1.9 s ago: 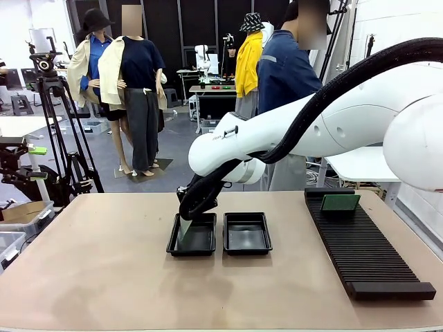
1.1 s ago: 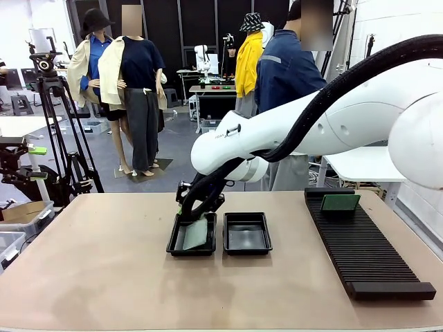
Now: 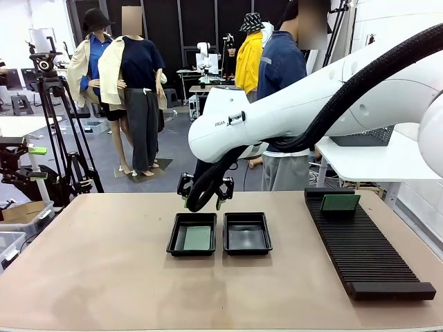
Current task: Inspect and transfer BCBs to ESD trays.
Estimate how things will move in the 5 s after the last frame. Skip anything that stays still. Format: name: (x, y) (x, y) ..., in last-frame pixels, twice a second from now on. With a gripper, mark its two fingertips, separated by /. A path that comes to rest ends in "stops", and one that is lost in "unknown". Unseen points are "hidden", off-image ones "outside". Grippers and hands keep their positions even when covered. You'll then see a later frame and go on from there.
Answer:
robot's left gripper: (46, 153)/(46, 175) (46, 153)/(46, 175) (46, 153)/(46, 175) (60, 153)/(59, 175) (95, 158)/(87, 177) (115, 164)/(102, 181) (143, 172)/(127, 187) (156, 181)/(135, 194) (164, 192)/(141, 201) (176, 203)/(151, 208) (186, 215)/(160, 219)
robot's right gripper: (216, 209)/(187, 206) (216, 209)/(187, 205) (216, 209)/(187, 205) (221, 202)/(192, 196) (248, 192)/(221, 181) (275, 178)/(250, 162) (294, 173)/(274, 152) (309, 170)/(294, 145) (318, 167)/(309, 139) (329, 169)/(323, 139) (343, 174)/(339, 146)

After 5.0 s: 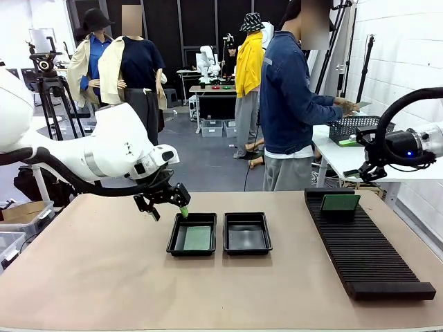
green circuit board: (197, 238) (197, 238) (197, 238) (197, 238) (197, 238) (197, 238) (197, 238) (194, 236) (191, 234) (188, 232) (168, 228)
black plastic tray: (192, 234) (192, 234) (192, 234) (192, 234) (192, 234) (192, 234) (192, 234) (189, 233) (186, 230) (183, 228) (164, 223)
robot's left gripper: (186, 215)/(160, 219) (187, 216)/(161, 220) (185, 220)/(159, 225) (184, 226)/(159, 231) (185, 230)/(163, 234) (181, 234)/(171, 236) (177, 234)/(176, 234) (177, 234)/(176, 234) (176, 234)/(176, 234) (169, 227)/(168, 227) (152, 219)/(151, 219)
robot's right gripper: (343, 174)/(339, 146) (349, 187)/(345, 160) stops

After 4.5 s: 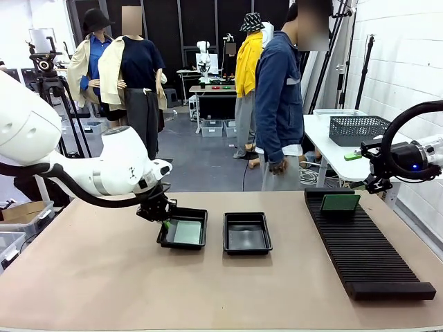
green circuit board: (188, 232) (168, 228) (149, 223) (126, 222) (96, 230) (71, 232) (70, 237) stops
black plastic tray: (183, 228) (164, 223) (144, 218) (120, 216) (89, 224) (65, 227) (63, 232) stops
robot's left gripper: (169, 227)/(168, 227) (152, 219)/(151, 219) (130, 213)/(130, 213) (105, 214)/(104, 214) (75, 221)/(74, 221) (50, 223)/(49, 223) (49, 230)/(48, 230) (49, 231)/(47, 231) (54, 217)/(39, 220) (57, 207)/(32, 212) (57, 207)/(31, 212)

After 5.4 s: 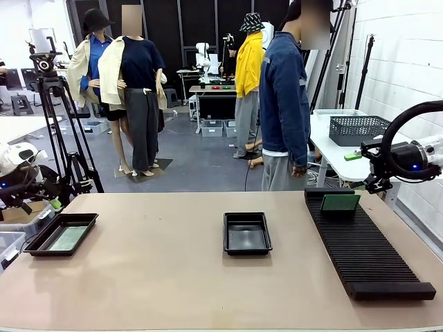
robot's left gripper: (57, 207)/(31, 212) (57, 207)/(31, 212) (57, 207)/(31, 212) (52, 181)/(29, 195) (39, 164)/(29, 188) (30, 160)/(30, 186) stops
robot's right gripper: (349, 187)/(345, 160) (349, 187)/(345, 160) (349, 187)/(345, 160) (349, 187)/(345, 160) (349, 187)/(345, 160) (349, 187)/(345, 160) (349, 187)/(345, 160) (349, 187)/(345, 160) (350, 182)/(343, 158) (341, 165)/(328, 156) (341, 162)/(337, 167)

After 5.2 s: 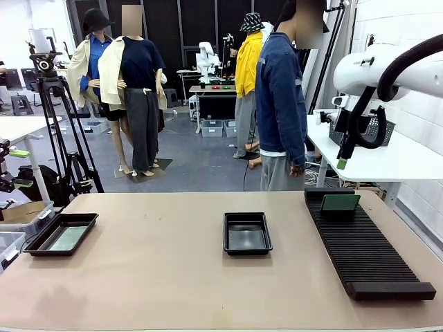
robot's right gripper: (340, 160)/(340, 169) (340, 174)/(346, 188) (342, 179)/(351, 194) (340, 184)/(350, 198) (339, 192)/(349, 205) (337, 194)/(346, 208) (336, 195)/(343, 206) (339, 200)/(341, 203) (340, 198)/(340, 198) (340, 198)/(340, 199) (344, 192)/(344, 192)

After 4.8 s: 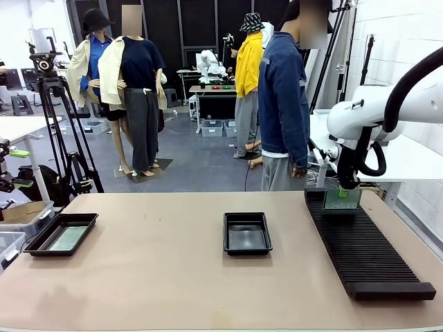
green circuit board: (343, 199) (347, 193) (344, 191) (333, 191) (311, 186) (289, 187) (280, 195) (267, 202) (255, 210) (245, 219) (242, 222)
robot's right gripper: (341, 196)/(341, 196) (346, 189)/(347, 190) (345, 186)/(345, 187) (341, 189)/(340, 189) (311, 181)/(311, 181) (290, 182)/(290, 182) (281, 189)/(280, 189) (271, 197)/(270, 197) (254, 204)/(253, 204) (247, 212)/(246, 212) (243, 215)/(243, 215)

